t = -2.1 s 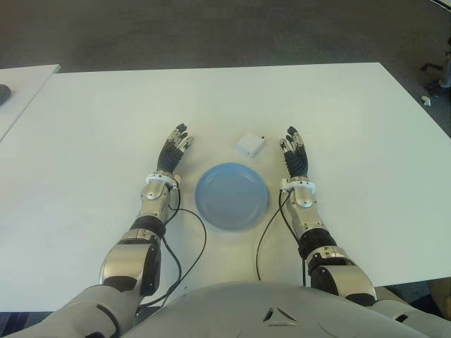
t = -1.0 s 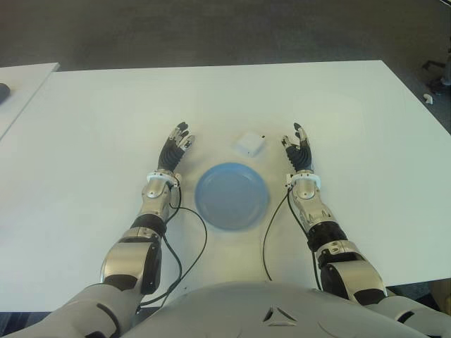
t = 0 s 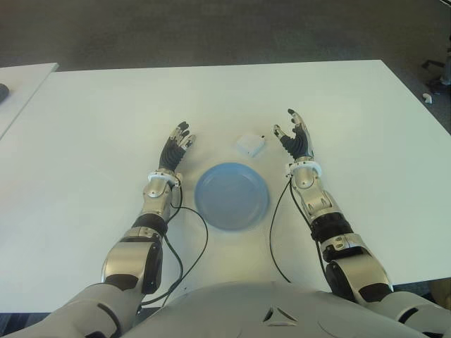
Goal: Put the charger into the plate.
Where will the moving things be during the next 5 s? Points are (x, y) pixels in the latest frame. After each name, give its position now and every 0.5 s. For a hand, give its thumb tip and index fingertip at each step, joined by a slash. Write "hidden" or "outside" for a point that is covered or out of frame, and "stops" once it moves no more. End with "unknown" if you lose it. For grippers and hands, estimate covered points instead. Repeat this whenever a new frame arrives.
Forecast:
white charger: (251, 144) (251, 144) (250, 145) (247, 146) (245, 147) (244, 149) (250, 150) (272, 152) (279, 158) (283, 163) (283, 165)
right robot hand: (275, 126)/(289, 110) (255, 134)/(265, 119) (241, 144)/(252, 128) (237, 146)/(251, 128) (236, 148)/(250, 129) (234, 150)/(249, 130) (245, 151)/(259, 130) (271, 152)/(285, 129) (278, 159)/(291, 134) (281, 165)/(295, 138) (282, 167)/(295, 137)

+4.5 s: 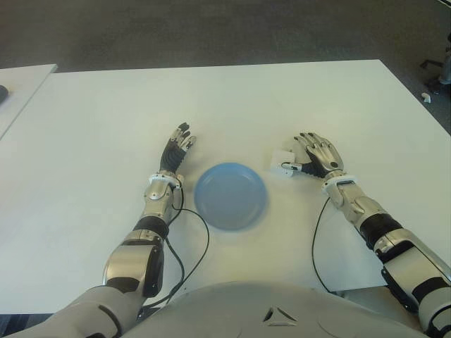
right robot hand: (281, 165)/(295, 138) (282, 167)/(295, 137) (283, 165)/(297, 134) (287, 153)/(301, 126) (284, 154)/(296, 128) (276, 164)/(284, 138) (267, 182)/(270, 155) (263, 183)/(261, 158) (260, 185)/(257, 156) (261, 182)/(259, 152) (262, 175)/(263, 146)

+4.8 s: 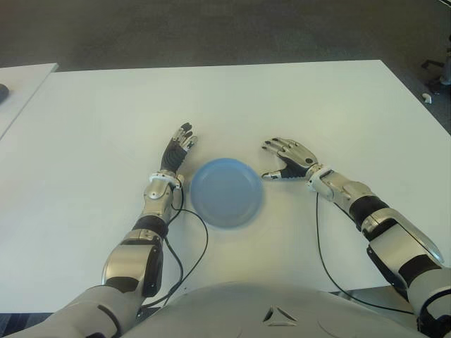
white charger: (286, 161) (288, 160) (290, 159) (290, 159) (290, 159) (290, 159) (291, 159) (292, 161) stops
right robot hand: (261, 176)/(262, 147) (262, 174)/(264, 145) (263, 171)/(266, 142) (264, 170)/(267, 141) (264, 172)/(267, 141) (264, 173)/(271, 146) (265, 173)/(277, 151) (266, 173)/(278, 153) (266, 173)/(278, 154) (271, 172)/(281, 150) (276, 170)/(282, 146)

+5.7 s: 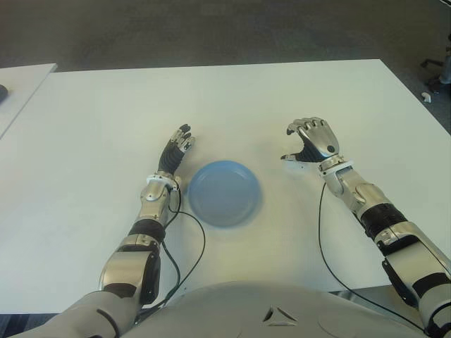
right robot hand: (280, 158)/(288, 134) (279, 157)/(288, 130) (282, 159)/(290, 132) (286, 163)/(292, 136) (290, 167)/(294, 141) (292, 170)/(296, 144) (290, 170)/(295, 144) (286, 170)/(292, 142) (284, 170)/(290, 140) stops

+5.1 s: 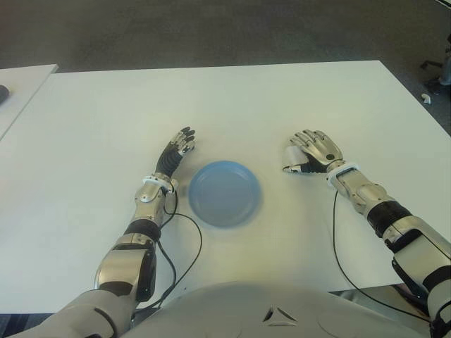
white charger: (298, 156) (299, 157) (302, 158) (305, 160) (307, 162) (305, 158) (302, 151) (285, 135) (262, 140) (240, 154) (225, 161)
right robot hand: (283, 169)/(290, 139) (283, 170)/(290, 141) (284, 170)/(293, 145) (285, 172)/(297, 147) (285, 174)/(301, 149) (285, 172)/(298, 145) (282, 168)/(294, 137) (264, 155)/(277, 119) (245, 161)/(254, 124) (226, 175)/(231, 139) (213, 183)/(215, 146)

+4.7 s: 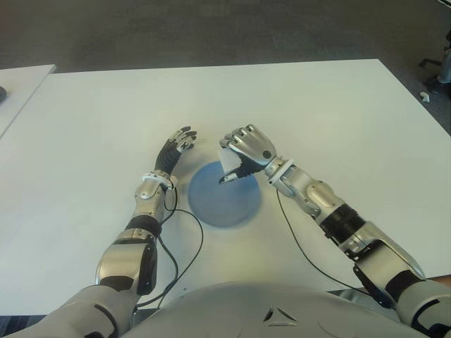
white charger: (232, 161) (221, 162) (219, 164) (232, 173) (244, 179) stops
right robot hand: (219, 182)/(221, 145) (209, 184)/(211, 146) (207, 187)/(201, 144) (209, 189)/(200, 143) (212, 181)/(203, 134) (224, 156)/(218, 102) (246, 128)/(258, 69) (268, 122)/(295, 73) (270, 138)/(296, 108) (262, 149)/(282, 127) (255, 150)/(273, 127)

